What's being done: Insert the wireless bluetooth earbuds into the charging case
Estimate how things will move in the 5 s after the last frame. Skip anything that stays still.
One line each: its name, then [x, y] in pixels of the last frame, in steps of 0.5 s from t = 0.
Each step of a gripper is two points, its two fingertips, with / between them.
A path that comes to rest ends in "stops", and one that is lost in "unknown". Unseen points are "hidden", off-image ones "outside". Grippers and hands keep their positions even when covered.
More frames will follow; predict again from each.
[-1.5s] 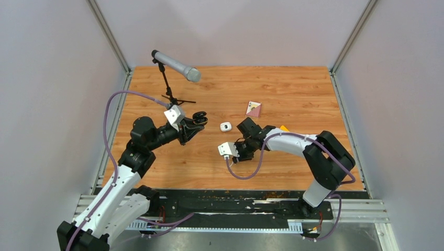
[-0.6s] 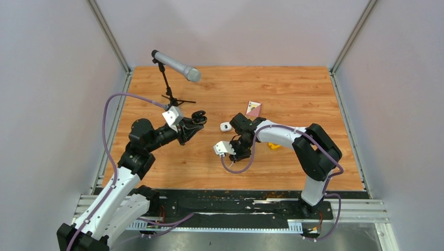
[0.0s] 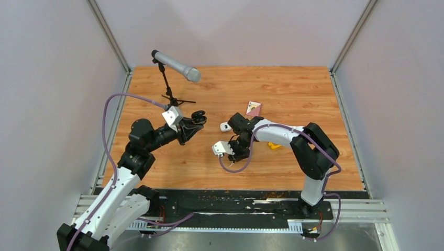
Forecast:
black charging case: [199, 117] [201, 117] [202, 117] [212, 121] [218, 117] [219, 112] [219, 111] [219, 111] [219, 109] [218, 110] [221, 116]
robot's left gripper: [200, 121]/[203, 125] [200, 121]/[202, 125] [203, 122]/[205, 125] [219, 129]/[220, 132] [220, 123]/[222, 126] [222, 117]/[224, 120] [223, 116]/[224, 120] [223, 116]/[224, 119] [222, 114]/[224, 117] [222, 114]/[224, 118] [223, 119]/[224, 122]
robot's right gripper: [236, 162]/[234, 158] [236, 162]/[235, 159] [250, 151]/[249, 148] [245, 118]/[243, 115] [240, 113]/[238, 111] [231, 108]/[229, 107] [229, 109]/[227, 107] [229, 110]/[227, 108] [229, 108]/[226, 106] [235, 109]/[224, 99] [257, 108]/[258, 88]

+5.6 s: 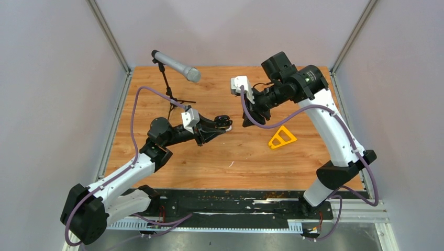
robot's right gripper: [243, 125]/[243, 119] [234, 126]/[234, 121] [231, 128]/[231, 124] [229, 128]/[230, 125] [234, 127]/[234, 118] [232, 128]/[229, 118] [230, 129]/[227, 122] [229, 127]/[227, 122] [226, 123]/[225, 118] [221, 127]/[220, 115] [237, 121]/[237, 105]

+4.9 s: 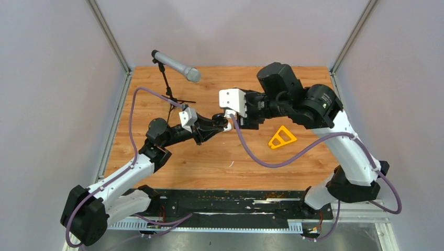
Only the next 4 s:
black charging case: [220, 120] [220, 124] [220, 125] [220, 126] [220, 127] [219, 133] [213, 139] [214, 131] [213, 130]
robot's left gripper: [223, 124]/[224, 128] [223, 127]/[224, 131] [223, 128]/[224, 132] [224, 128]/[224, 132] [223, 126]/[224, 130] [218, 137]/[219, 141] [212, 141]/[214, 143] [214, 135]/[216, 134] [210, 134]/[217, 131]
robot's right gripper: [235, 122]/[234, 106] [228, 128]/[228, 114] [227, 129]/[227, 115] [226, 131]/[226, 117] [227, 136]/[225, 121] [258, 122]/[263, 109] [267, 115]/[279, 99] stops

